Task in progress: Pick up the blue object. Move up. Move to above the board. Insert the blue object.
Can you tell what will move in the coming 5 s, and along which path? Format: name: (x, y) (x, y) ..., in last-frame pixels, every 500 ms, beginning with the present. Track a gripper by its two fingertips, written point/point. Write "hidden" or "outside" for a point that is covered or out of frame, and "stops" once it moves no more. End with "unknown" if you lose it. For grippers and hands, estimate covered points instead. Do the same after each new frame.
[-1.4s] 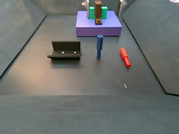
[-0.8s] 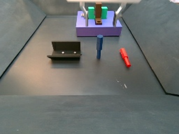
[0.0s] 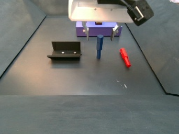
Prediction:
blue peg: (99, 46) (99, 46) (99, 46) (100, 46) (100, 46) (101, 38) hidden hidden hidden hidden hidden
gripper: (88, 38)/(110, 39) (88, 43)/(109, 44) (94, 44)/(104, 45) (94, 43)/(104, 44) (94, 43)/(104, 44) (95, 39)/(105, 40) (96, 13)/(108, 14) outside outside outside outside

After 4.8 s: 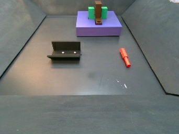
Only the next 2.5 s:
blue peg: hidden hidden hidden (96, 0) (96, 2) (96, 4)
gripper: outside outside outside outside outside (92, 4)/(98, 4)

